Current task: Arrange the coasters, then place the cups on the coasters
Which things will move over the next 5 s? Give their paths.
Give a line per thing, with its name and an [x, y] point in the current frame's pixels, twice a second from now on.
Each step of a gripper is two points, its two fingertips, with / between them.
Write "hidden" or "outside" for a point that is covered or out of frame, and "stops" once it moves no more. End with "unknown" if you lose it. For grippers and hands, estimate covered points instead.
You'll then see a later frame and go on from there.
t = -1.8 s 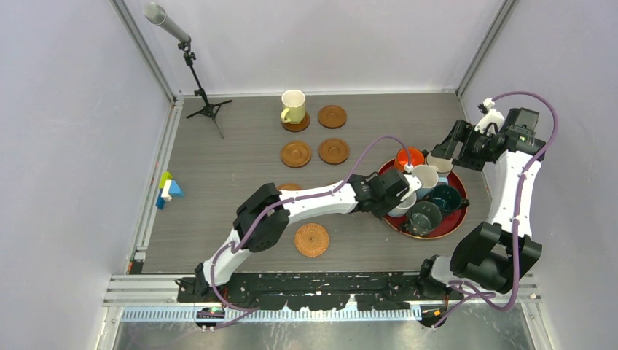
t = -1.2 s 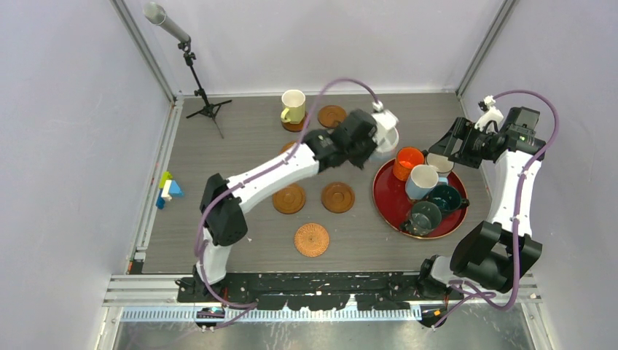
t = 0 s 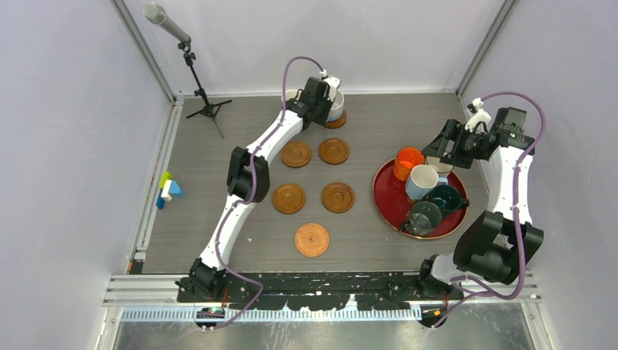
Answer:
dark gray mug: [422, 219] [422, 219] [422, 219] [422, 219] [422, 219] [422, 219] [422, 219] [422, 219] [419, 218] [401, 202] [364, 141]
robot's left gripper: [322, 116]/[326, 117] [322, 114]/[325, 116] [322, 117]/[326, 118] [323, 114]/[327, 116] [317, 107]/[335, 115] [332, 104]/[350, 118] [373, 202]/[381, 223] [394, 222]/[402, 238] [404, 223]/[406, 226] [386, 208]/[389, 212] [340, 146]/[343, 149]
robot's right gripper: [423, 152]/[440, 159] [423, 152]/[439, 159] [423, 152]/[439, 159] [423, 152]/[439, 159] [422, 152]/[439, 160] [425, 157]/[443, 163] [434, 156]/[453, 165] [442, 154]/[459, 165] [441, 155]/[458, 165] [440, 154]/[457, 165] [436, 155]/[452, 165]

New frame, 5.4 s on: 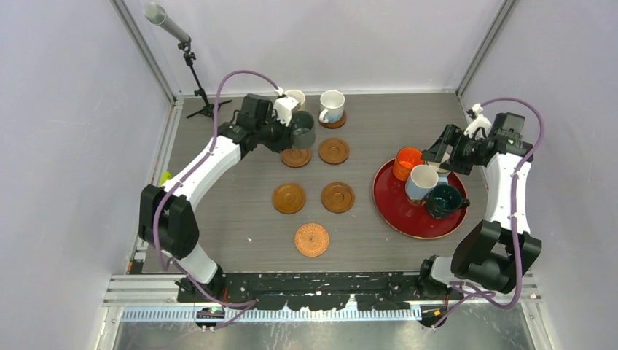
dark gray mug: [300, 130] [296, 135] [296, 145] stops
robot's left gripper: [289, 142]/[292, 144] [284, 145]/[287, 147] [285, 153]/[287, 155] [285, 154]/[288, 156] [283, 155]/[285, 157] [275, 150]/[289, 161] [308, 131]/[321, 152] [325, 154]/[336, 174] [324, 157]/[334, 177] stops
robot's right gripper: [423, 157]/[440, 165] [421, 157]/[439, 164] [421, 157]/[439, 164] [421, 157]/[439, 164] [421, 157]/[439, 164] [421, 157]/[439, 164] [436, 166]/[457, 168] [468, 198]/[485, 189] [466, 209]/[476, 196] [458, 215]/[464, 203] [453, 223]/[455, 220]

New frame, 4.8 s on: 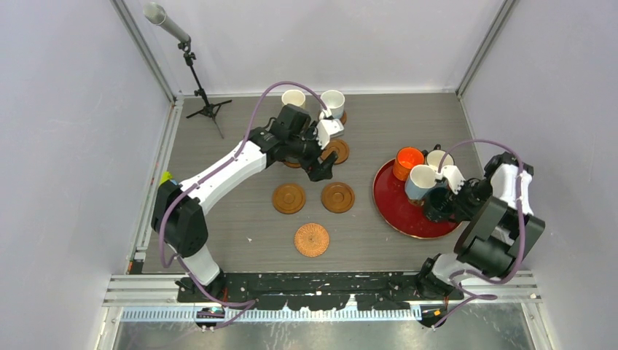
dark green mug: [440, 204] [430, 207] [414, 198] [378, 154] [347, 135] [337, 138] [334, 142] stops
robot's left gripper: [321, 156]/[332, 176] [317, 160]/[329, 180] [312, 154]/[326, 172] [297, 141]/[315, 156] [253, 122]/[280, 131] [244, 125]/[271, 132] [243, 128]/[269, 134] [241, 130]/[267, 136] [240, 131]/[265, 136] [241, 131]/[266, 136] [246, 134]/[269, 142]
robot's right gripper: [456, 218]/[459, 215] [448, 223]/[450, 220] [427, 213]/[430, 210] [391, 170]/[394, 168] [346, 145]/[350, 145] [337, 145]/[341, 146] [330, 151]/[333, 152] [327, 152]/[331, 153] [323, 152]/[329, 154] [315, 151]/[333, 157] [357, 134]/[378, 135]

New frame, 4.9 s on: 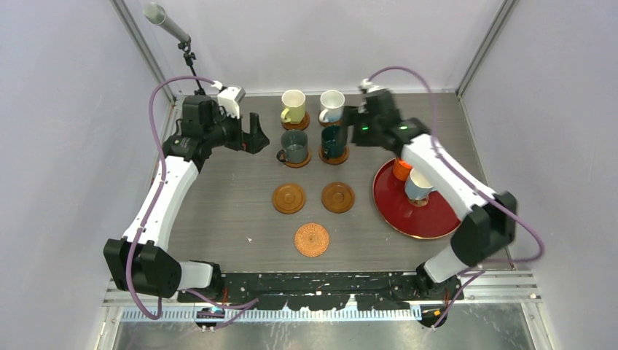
light blue mug with white interior: [421, 182] [421, 182] [421, 182] [421, 182] [420, 184] [418, 188] [415, 191] [419, 189] [420, 189] [417, 189] [398, 178]
robot's left gripper: [244, 133]/[268, 140] [257, 142]/[278, 154] [264, 144]/[283, 157] [266, 143]/[284, 156] [267, 143]/[285, 156] [273, 146]/[292, 158] [304, 156]/[325, 171] [381, 175]/[401, 199] [399, 190]/[416, 211] [401, 198]/[405, 202] [384, 194]/[387, 198]
robot's right gripper: [337, 138]/[357, 139] [417, 160]/[435, 154] [441, 183]/[451, 171] [441, 185]/[448, 173] [439, 192]/[444, 181] [427, 209]/[431, 197] [408, 214]/[413, 202] [427, 167]/[442, 164] [447, 155]/[464, 158] stops

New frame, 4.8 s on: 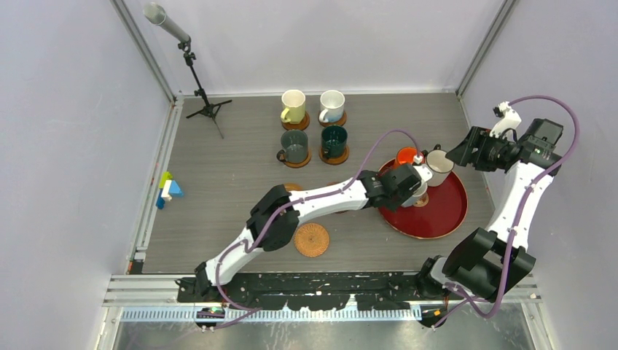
light blue mug with white interior: [414, 189] [366, 155] [311, 163] [289, 186] stops
robot's left gripper: [393, 197]/[396, 201] [362, 169]/[365, 172] [297, 173]/[300, 177] [276, 197]/[279, 200] [275, 198]/[278, 201] [274, 200]/[277, 203] [267, 188]/[283, 204] [261, 165]/[282, 186] stops
robot's right gripper: [448, 155]/[465, 158] [440, 157]/[456, 160] [413, 154]/[428, 155] [404, 152]/[420, 153] [404, 152]/[420, 153] [403, 152]/[419, 153] [401, 154]/[417, 154] [395, 135]/[415, 134] [406, 143]/[428, 149] [406, 147]/[427, 157] [398, 145]/[418, 152]

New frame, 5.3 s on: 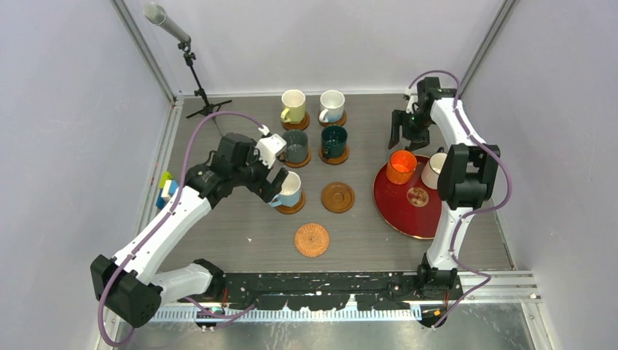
orange mug: [402, 167] [400, 171] [398, 175] [398, 175] [396, 179] [395, 188] [395, 188] [395, 188] [395, 188] [394, 179] [392, 168]
robot's left gripper: [259, 168]/[280, 189] [266, 163]/[287, 184] [274, 161]/[294, 181] [275, 161]/[294, 181] [276, 159]/[295, 180] [303, 164]/[318, 188] [353, 169]/[357, 195] [372, 169]/[372, 193] [381, 178]/[380, 194] [382, 189]/[382, 192] [377, 175]/[379, 179]
robot's right gripper: [389, 148]/[407, 150] [370, 162]/[385, 157] [370, 170]/[383, 165] [383, 150]/[400, 148] [370, 163]/[384, 162] [367, 174]/[378, 173] [410, 139]/[422, 143] [415, 150]/[426, 155] [422, 155]/[432, 159] [424, 158]/[434, 163] [422, 158]/[432, 164]

